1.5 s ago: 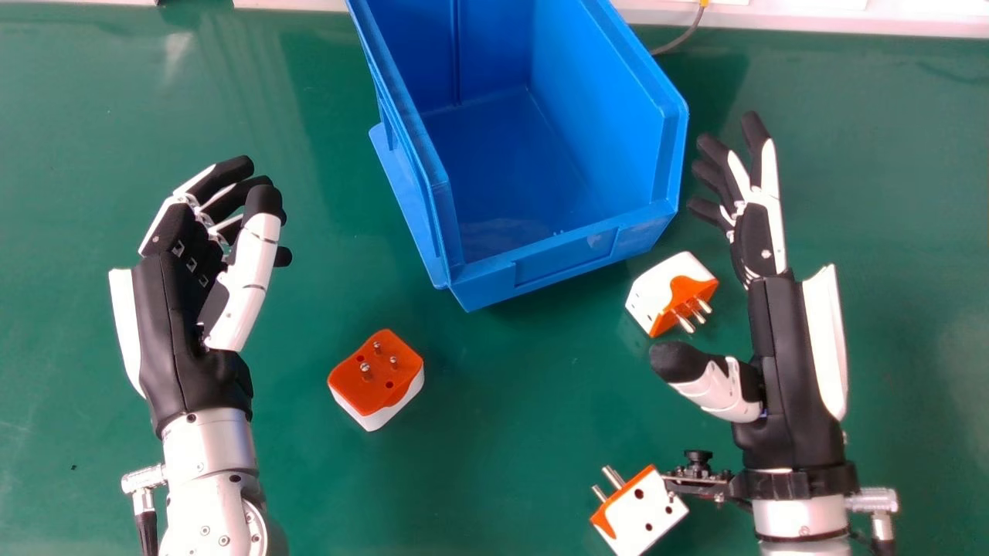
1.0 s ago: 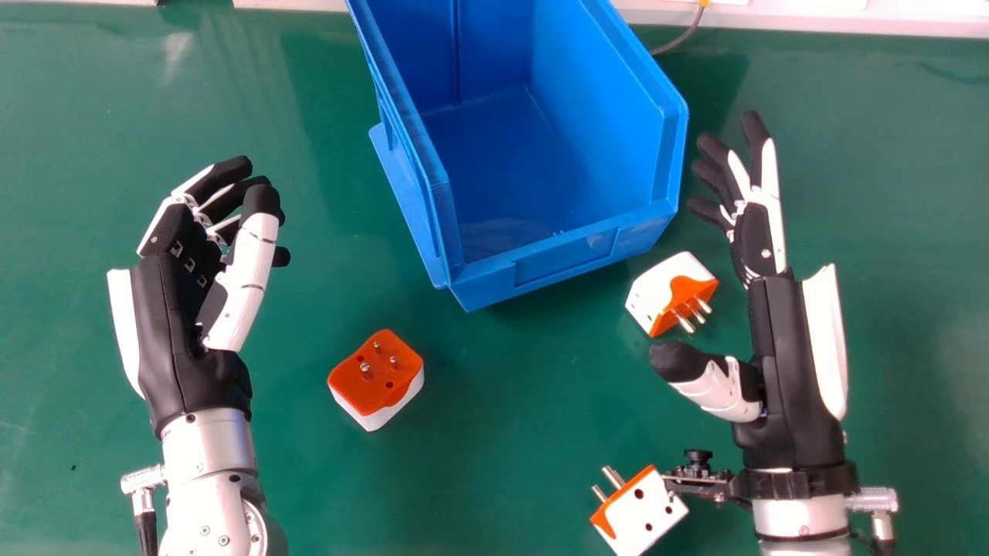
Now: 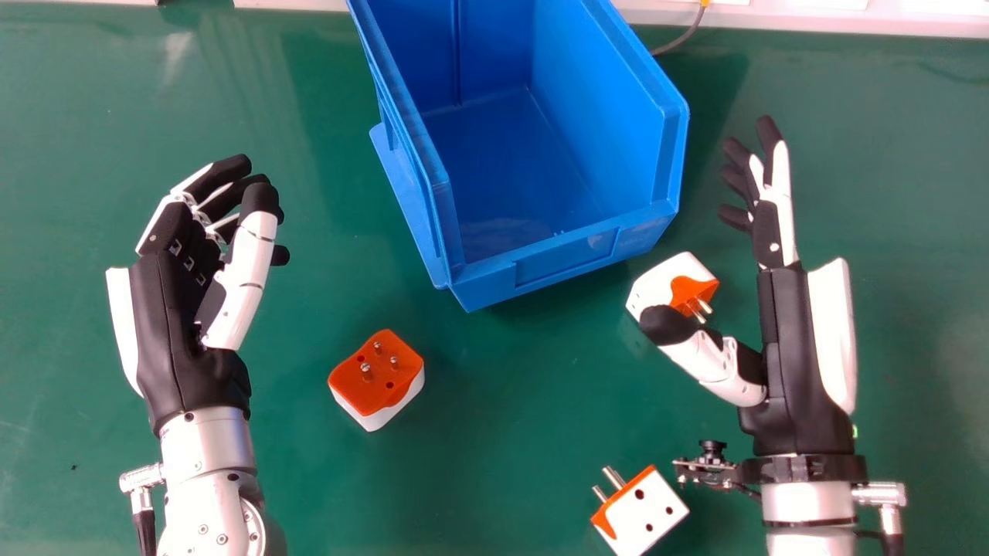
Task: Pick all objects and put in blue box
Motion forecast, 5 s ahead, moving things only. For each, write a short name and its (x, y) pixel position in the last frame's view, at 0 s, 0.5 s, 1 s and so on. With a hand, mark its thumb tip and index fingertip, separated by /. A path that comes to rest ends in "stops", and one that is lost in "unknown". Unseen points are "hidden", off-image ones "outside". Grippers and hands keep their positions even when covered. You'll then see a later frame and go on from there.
right robot hand: (646, 320)/(766, 120) (633, 318)/(763, 146) (621, 316)/(760, 171) (611, 311)/(759, 189) (612, 297)/(768, 183) (614, 309)/(770, 195) (617, 316)/(767, 203) (617, 327)/(749, 205) (616, 329)/(733, 203) (617, 318)/(726, 198) (619, 309)/(722, 190)

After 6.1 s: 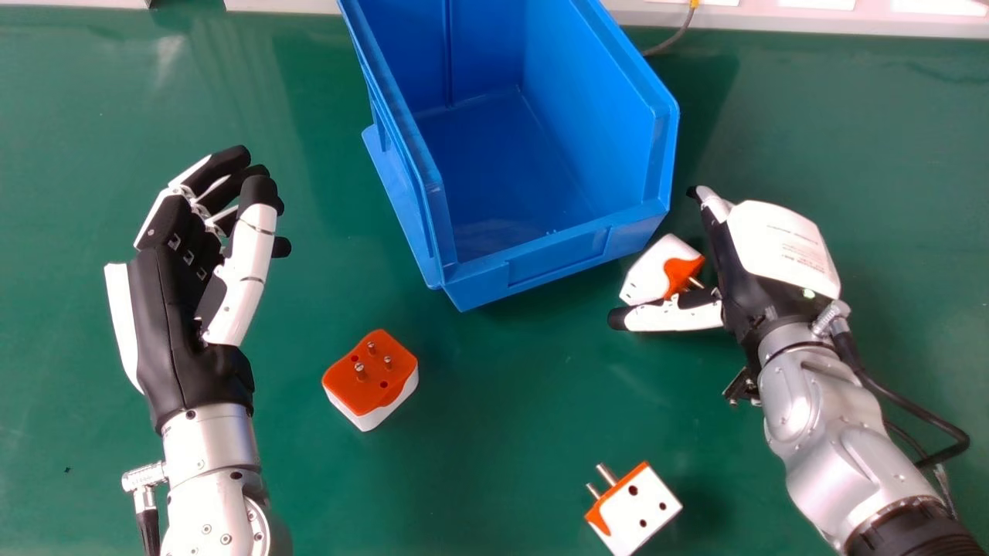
white and orange plug adapter: (663, 275) (661, 275) (661, 276) (660, 276) (659, 278) (658, 281) (651, 286) (638, 294) (634, 313) (636, 338) (639, 362)
blue plastic bin: (505, 136) (505, 136) (505, 136) (505, 136) (505, 136) (505, 136) (497, 140) (486, 141) stops
right robot hand: (613, 320)/(692, 191) (609, 321)/(683, 204) (610, 325)/(677, 217) (610, 332)/(674, 228) (612, 339)/(673, 233) (615, 352)/(672, 236) (613, 351)/(653, 243) (611, 352)/(634, 253) (619, 368)/(629, 270) (636, 393)/(632, 293) (653, 418)/(634, 315)

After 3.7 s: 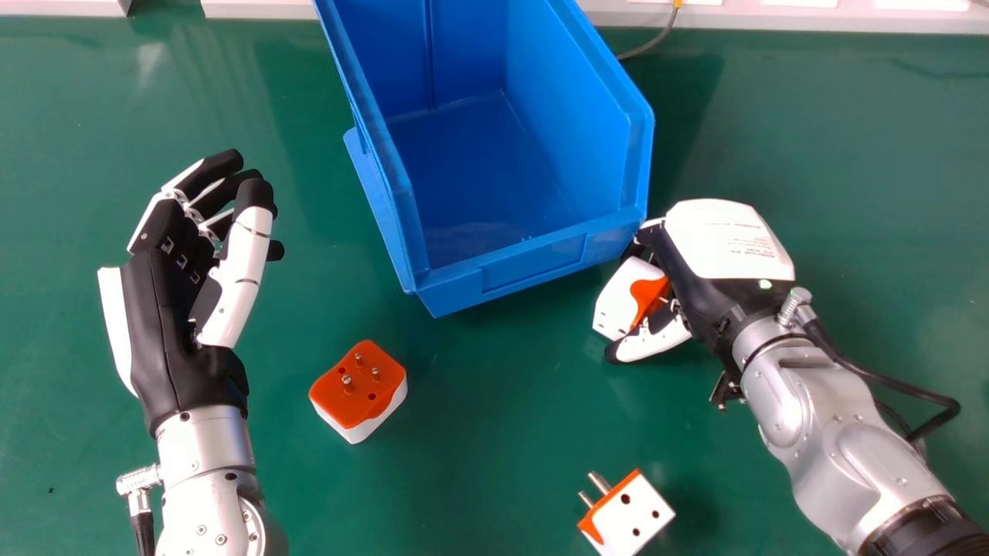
white and orange plug adapter: (632, 298) (635, 323) (637, 347) (640, 372) (631, 406) (612, 416) (599, 390) (596, 352) (590, 321) (586, 293) (552, 218)
left robot hand: (255, 184)/(238, 156) (257, 186)/(238, 159) (258, 189)/(239, 161) (260, 191)/(240, 164) (257, 190)/(238, 164) (260, 191)/(240, 163) (264, 191)/(242, 162) (266, 190)/(244, 161) (267, 193)/(247, 165) (278, 188)/(257, 159) (288, 188)/(267, 158)
right robot hand: (609, 354)/(627, 256) (626, 378)/(630, 279) (643, 403)/(633, 302) (660, 428)/(635, 324) (652, 460)/(622, 357) (630, 470)/(599, 372) (612, 449)/(584, 348) (606, 417)/(579, 309) (595, 391)/(569, 273) (586, 366)/(561, 239) (548, 293)/(528, 161)

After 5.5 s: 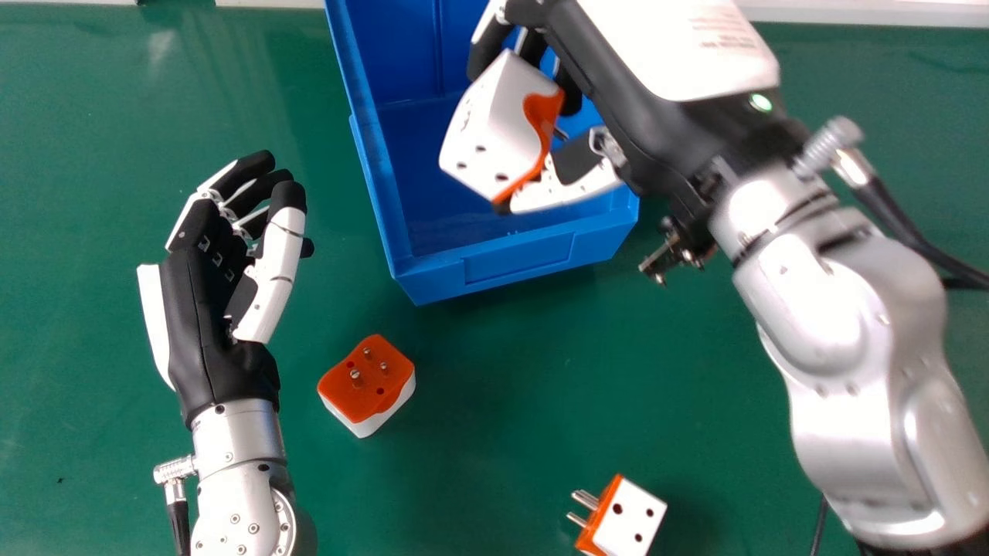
white and orange plug adapter: (501, 128) (473, 100) (465, 171) (488, 160) (510, 148) (490, 171) (460, 198) stops
right robot hand: (502, 207)/(477, 69) (484, 164)/(450, 49) (485, 216)/(431, 128) (510, 200)/(456, 117) (534, 184)/(481, 105) (526, 178)/(471, 50) (505, 191)/(487, 0) (495, 226)/(581, 0) (550, 395)/(587, 114) (637, 524)/(573, 258) (647, 549)/(559, 324)

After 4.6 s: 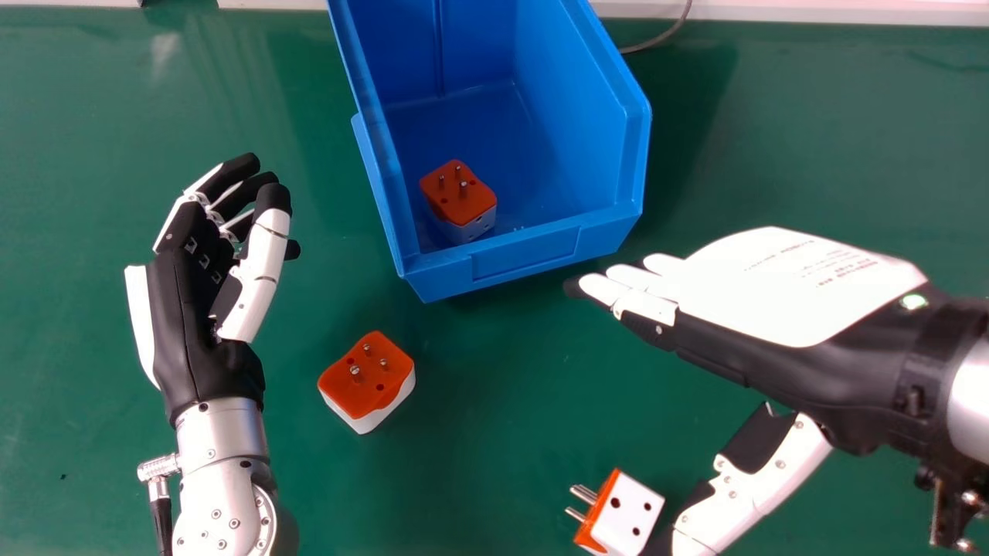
left robot hand: (275, 190)/(253, 159) (272, 182)/(253, 156) (269, 175)/(252, 153) (274, 164)/(263, 148) (275, 162)/(260, 142) (263, 161)/(247, 139) (263, 163)/(246, 141) (260, 168)/(242, 145) (255, 174)/(235, 148) (249, 183)/(228, 155) (243, 186)/(222, 156)
right robot hand: (655, 547)/(570, 287) (646, 550)/(557, 333) (636, 553)/(543, 379) (637, 554)/(541, 420) (638, 554)/(550, 466) (637, 554)/(552, 453) (634, 554)/(551, 458) (630, 554)/(549, 468) (624, 554)/(549, 480) (617, 554)/(546, 491) (610, 554)/(550, 488)

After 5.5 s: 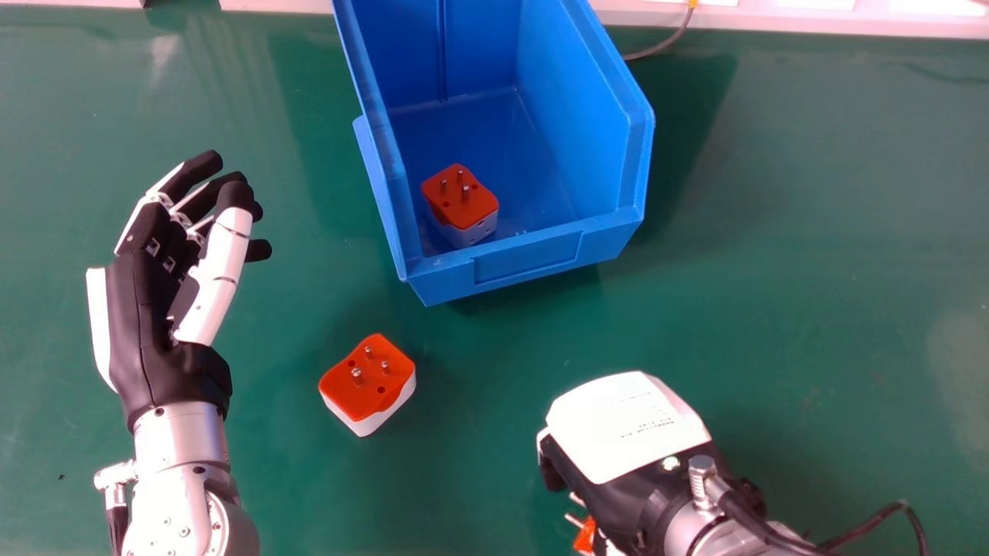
white and orange plug adapter: (613, 525) (596, 505) (579, 484) (556, 447) (538, 404) (550, 291) (526, 124) (528, 99) (539, 116) (546, 105) (525, 97)
left robot hand: (236, 188)/(216, 158) (238, 186)/(220, 157) (239, 183)/(223, 156) (244, 178)/(228, 153) (251, 172)/(235, 149) (259, 181)/(238, 154) (263, 190)/(239, 160) (270, 195)/(244, 165) (274, 188)/(250, 158) stops
right robot hand: (603, 554)/(553, 485) (574, 544)/(538, 461) (546, 533)/(522, 436) (519, 501)/(503, 398) (501, 461)/(489, 359) (504, 348)/(502, 246) (477, 183)/(472, 82) (501, 152)/(473, 71) (519, 158)/(481, 86) (539, 145)/(489, 67) (513, 158)/(461, 36)

